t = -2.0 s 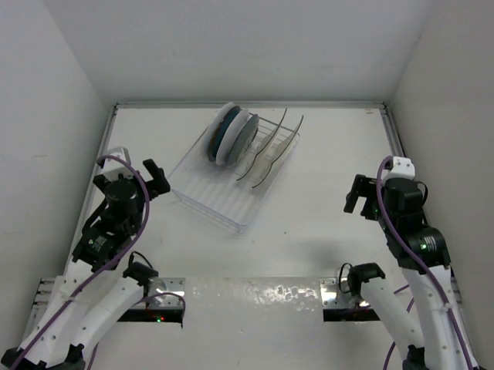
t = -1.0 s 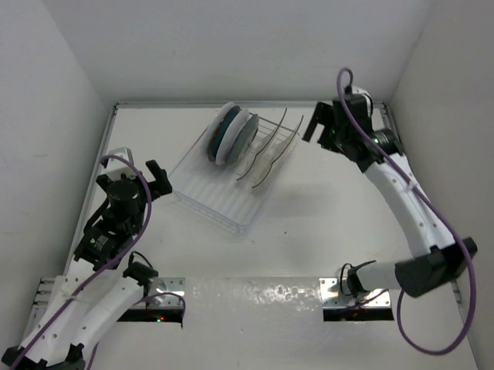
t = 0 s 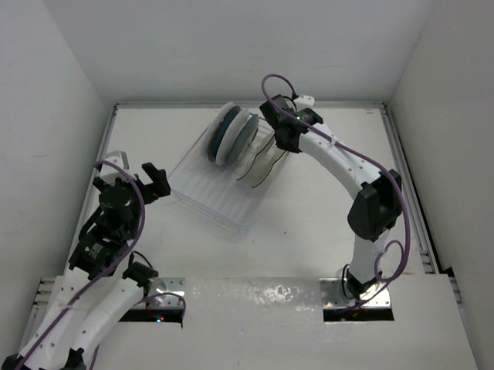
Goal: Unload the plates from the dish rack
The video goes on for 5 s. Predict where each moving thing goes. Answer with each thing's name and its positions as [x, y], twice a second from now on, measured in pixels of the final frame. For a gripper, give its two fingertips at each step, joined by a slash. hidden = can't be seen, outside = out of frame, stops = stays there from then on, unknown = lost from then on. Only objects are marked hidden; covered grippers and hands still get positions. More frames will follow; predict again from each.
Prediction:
square cream plate with dark rim: [277, 152] [276, 152] [291, 144] [346, 144] [351, 183] [354, 187] [354, 172] [349, 160] [347, 157] stops
robot's right gripper: [292, 144]/[295, 145] [291, 141]/[292, 141] [307, 123]/[308, 123] [375, 134]/[376, 135] [374, 185]/[375, 186] [369, 202]/[369, 203] [365, 188]/[365, 191] [358, 173]/[357, 180] [351, 161]/[355, 184] [342, 168]/[349, 191] [324, 142]/[345, 160]

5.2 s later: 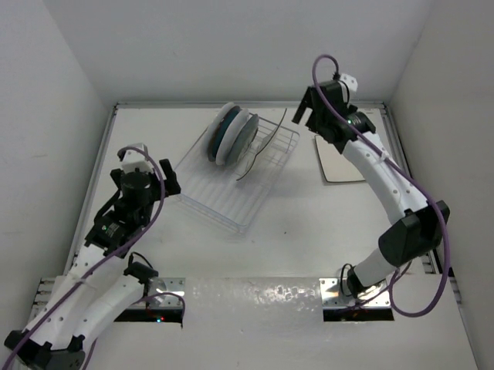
square cream plate with dark rim: [262, 144] [262, 144] [262, 144] [262, 144] [262, 144] [262, 144] [262, 144] [263, 145] [263, 146] [268, 140] [287, 132]
robot's left gripper: [142, 178]/[172, 172] [147, 179]/[176, 174] [149, 178]/[178, 174] stops
robot's right gripper: [304, 116]/[330, 127] [273, 134]/[299, 137] [272, 138]/[299, 145] [269, 147]/[287, 157] [265, 140]/[288, 154] [264, 129]/[286, 144] [269, 130]/[278, 136] [272, 134]/[277, 138] [278, 139]/[278, 139] [281, 138]/[282, 139] [301, 120]/[302, 121]

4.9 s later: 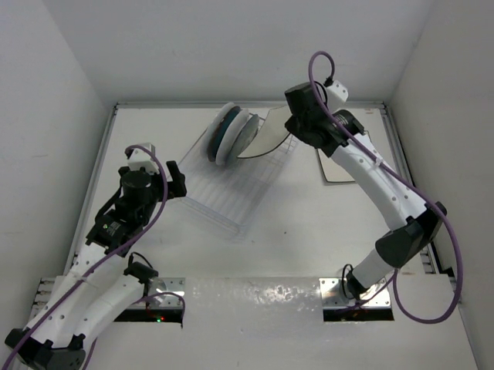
square cream plate with dark rim: [275, 132] [321, 140] [359, 159] [359, 164] [360, 168] [359, 173] [357, 176] [353, 169] [351, 162] [349, 155] [349, 155]
robot's right gripper: [295, 122]/[296, 122] [358, 137]/[358, 137] [379, 160]/[379, 161] [380, 172]/[380, 172] [372, 181]/[372, 181] [366, 187]/[366, 189] [360, 192]/[360, 198] [353, 182]/[354, 194] [347, 168]/[354, 190] [348, 161]/[359, 181] [346, 163]/[354, 184]

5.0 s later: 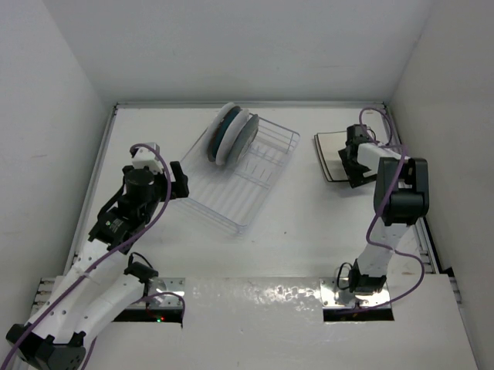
round plate with blue floral border: [243, 140] [243, 140] [243, 140] [243, 140] [243, 140] [243, 140] [243, 140] [243, 140] [243, 138] [246, 129] [258, 121]
robot's left gripper: [154, 178]/[183, 176] [154, 178]/[183, 176] [155, 178]/[184, 176] [155, 178]/[185, 176] [155, 178]/[184, 176] [177, 160]/[204, 162] [230, 133]/[244, 135] [238, 134]/[245, 135] [244, 136]/[245, 136] [249, 121]/[249, 121] [261, 113]/[262, 113]
robot's right gripper: [345, 163]/[353, 184] [341, 162]/[348, 184] [334, 158]/[341, 180] [330, 159]/[339, 181] [310, 152]/[329, 169] [285, 153]/[310, 160] [315, 192]/[339, 195] [312, 199]/[337, 199] [311, 201]/[336, 201] [311, 200]/[337, 201] [322, 174]/[350, 181]

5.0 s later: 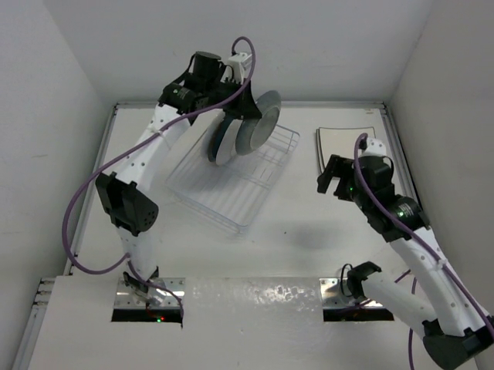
round plate with blue floral border: [259, 123] [257, 99] [253, 153] [255, 174] [267, 182] [298, 181] [307, 205] [307, 222] stops
robot's left gripper: [260, 115]/[260, 115] [260, 103]/[261, 103] [270, 183]/[270, 183] [269, 199]/[269, 200] [274, 208]/[274, 208] [272, 200]/[277, 223] [251, 193]/[263, 217] [193, 116]/[226, 114] [205, 119]/[233, 118] [225, 120]/[236, 120] [232, 128]/[236, 129]
robot's right gripper: [320, 177]/[349, 182] [335, 148]/[365, 159] [321, 149]/[348, 156] [289, 171]/[309, 173] [291, 175]/[291, 175] [321, 181]/[321, 181] [331, 206]/[331, 206] [332, 223]/[335, 225] [342, 211]/[363, 227] [340, 205]/[361, 220] [337, 207]/[358, 220]

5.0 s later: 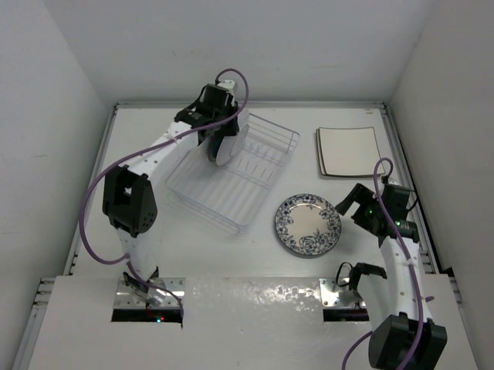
red plate with teal flower: [232, 137] [234, 136] [237, 126] [263, 152] [279, 176] [287, 186] [293, 194] [294, 196] [322, 180] [315, 207] [309, 225]
robot's left gripper: [232, 128]/[236, 129] [237, 127]/[239, 127] [242, 113]/[243, 113] [282, 131]/[282, 131] [283, 195]/[283, 195] [295, 212]/[295, 212] [299, 220]/[299, 220] [297, 206]/[298, 223] [277, 217]/[279, 243] [211, 128]/[246, 133] [195, 136]/[227, 136]
robot's right gripper: [337, 207]/[358, 220] [336, 207]/[357, 221] [336, 205]/[356, 219] [346, 172]/[366, 186] [333, 159]/[346, 171] [323, 173]/[330, 183] [316, 181]/[319, 185] [317, 191]/[317, 191] [346, 181]/[346, 181] [339, 205]/[339, 205] [327, 224]/[332, 228]

